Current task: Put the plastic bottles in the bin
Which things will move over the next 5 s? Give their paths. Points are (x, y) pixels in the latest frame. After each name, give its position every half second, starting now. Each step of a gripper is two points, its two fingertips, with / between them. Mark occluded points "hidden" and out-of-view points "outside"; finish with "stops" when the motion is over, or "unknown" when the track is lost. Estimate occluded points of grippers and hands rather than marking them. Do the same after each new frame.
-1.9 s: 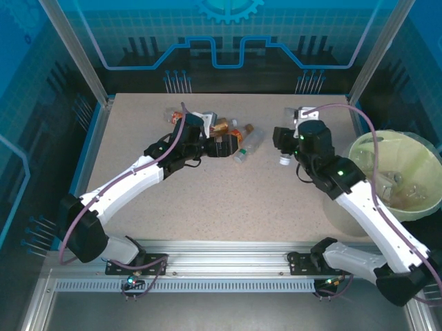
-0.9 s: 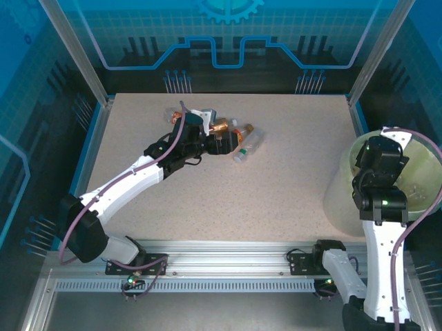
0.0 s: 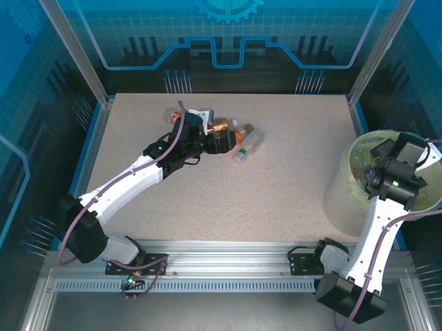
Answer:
clear bottle with green band: (250, 144) (250, 144) (250, 144) (250, 144) (250, 144) (250, 144) (250, 144) (252, 145) (256, 147) (260, 149) (261, 140)
robot's left gripper: (210, 137)/(233, 137) (208, 139)/(231, 138) (201, 139)/(225, 137) (191, 144)/(213, 137) (195, 149)/(216, 141) (189, 152)/(210, 143) (183, 155)/(203, 145) (181, 155)/(202, 145) (182, 155)/(202, 145) (184, 155)/(203, 145) (203, 152)/(221, 146)
robot's right gripper: (390, 150)/(411, 177) (375, 142)/(397, 165) (364, 142)/(386, 162) (345, 131)/(369, 146) (283, 134)/(305, 134) (246, 142)/(271, 143) (239, 138)/(262, 143) (247, 140)/(268, 146) (247, 144)/(267, 149) (254, 151)/(267, 153) (251, 138)/(265, 138)

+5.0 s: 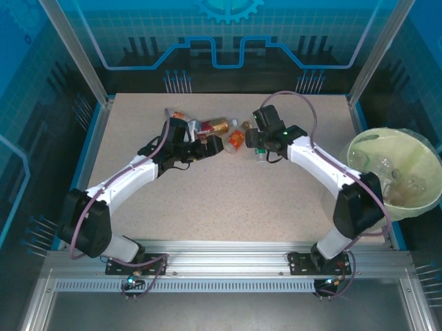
clear bottle with green band: (261, 140) (278, 128) (347, 123) hidden hidden hidden (381, 157) (381, 157) (382, 157) hidden hidden
robot's left gripper: (204, 152)/(222, 146) (224, 147)/(239, 148) (226, 144)/(241, 145) (229, 136)/(244, 136) (229, 136)/(245, 135) (227, 135)/(243, 134) (224, 136)/(241, 135) (223, 138)/(241, 136) (223, 138)/(241, 137) (224, 140)/(242, 138) (221, 139)/(239, 136)
robot's right gripper: (251, 138)/(265, 138) (270, 126)/(285, 124) (336, 121)/(355, 118) (377, 135)/(398, 131) (390, 144)/(426, 140) (395, 137)/(436, 141) (421, 147)/outside (416, 142)/(433, 160) (399, 130)/(419, 135) (370, 140)/(400, 125) (360, 130)/(397, 120)

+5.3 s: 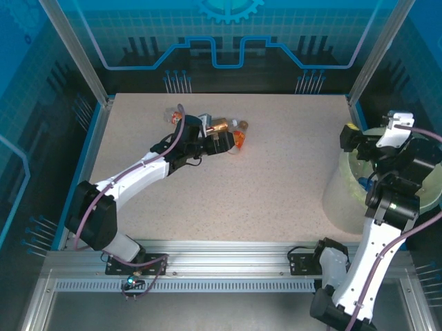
clear bottle with orange cap: (181, 118) hidden hidden (179, 119) (176, 121) (175, 124) (182, 126) (211, 135) (234, 141) (238, 143) (242, 144)
robot's left gripper: (212, 145)/(232, 140) (189, 144)/(210, 136) (171, 123)/(191, 111) (167, 124)/(178, 108) (164, 125)/(170, 114) (158, 125)/(165, 114) (163, 126)/(169, 115) (202, 127)/(210, 121) (230, 130)/(237, 128) (235, 129)/(241, 128) (233, 129)/(243, 128)
robot's right gripper: (351, 124)/(385, 126) (324, 138)/(344, 144) (301, 139)/(320, 141) (294, 138)/(315, 139) (293, 140)/(315, 140) (289, 142)/(311, 140) (272, 144)/(294, 137) (260, 144)/(282, 138) (235, 155)/(253, 146) (229, 149)/(239, 145) (231, 151)/(240, 146)

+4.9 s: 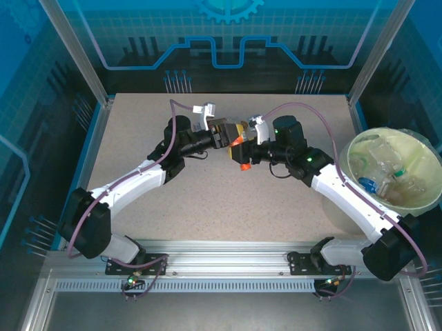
clear bottle with orange cap: (239, 144) (253, 144) (307, 137) (376, 140) (414, 152) hidden hidden hidden (390, 181) stops
robot's left gripper: (234, 129)/(242, 128) (228, 123)/(240, 124) (216, 121)/(232, 122) (214, 124)/(231, 123) (207, 134)/(226, 131) (205, 139)/(224, 133) (199, 139)/(217, 131) (193, 146)/(212, 136) (196, 147)/(215, 137) (218, 146)/(239, 145) (224, 146)/(244, 150)
robot's right gripper: (230, 150)/(239, 146) (246, 151)/(258, 147) (297, 142)/(313, 139) (359, 139)/(378, 141) (401, 160)/(419, 167) (397, 168)/(430, 187) (382, 160)/(414, 178) (348, 140)/(379, 155) (296, 139)/(322, 141) (277, 147)/(302, 143) (281, 146)/(308, 143)

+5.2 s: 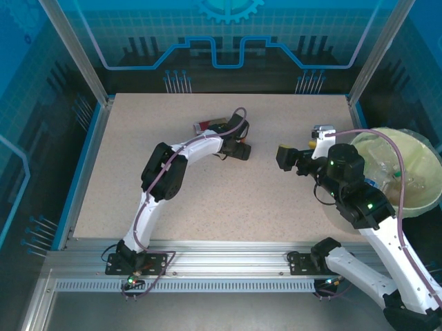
orange-label bottle with brown cap: (239, 137) (239, 137) (240, 132) (242, 127) (248, 126) (257, 130) (258, 131) (281, 130) (325, 138) hidden hidden
robot's left gripper: (227, 150)/(243, 155) (228, 152)/(240, 155) (223, 155)/(235, 158) (228, 147)/(239, 149) (245, 143)/(252, 146) (255, 149)/(259, 154) (255, 150)/(259, 154) (244, 147)/(256, 155) (224, 139)/(241, 144) (216, 136)/(235, 138) (214, 135)/(232, 135)
robot's right gripper: (282, 146)/(309, 144) (282, 148)/(310, 145) (279, 149)/(305, 146) (269, 146)/(294, 144) (251, 131)/(271, 135) (250, 120)/(263, 127) (250, 122)/(259, 126) (265, 125)/(278, 127) (312, 129)/(329, 130) (360, 138)/(382, 143) (405, 153)/(427, 162)

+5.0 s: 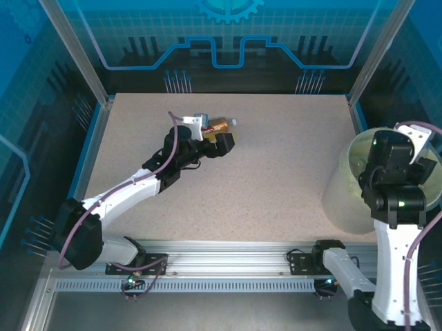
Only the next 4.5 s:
robot's left gripper: (214, 136)/(233, 136) (212, 132)/(231, 131) (206, 132)/(226, 129) (190, 131)/(212, 127) (185, 116)/(208, 118) (183, 104)/(205, 109) (193, 110)/(212, 111) (199, 128)/(215, 128) (199, 131)/(217, 137) (197, 136)/(214, 146)
robot's right gripper: (402, 152)/(424, 160) (396, 169)/(428, 185) (394, 162)/(427, 180) (371, 143)/(406, 159) (348, 144)/(380, 155) (334, 139)/(364, 145) (334, 138)/(364, 145) (310, 142)/(334, 140) (306, 141)/(329, 138) (306, 141)/(330, 138)

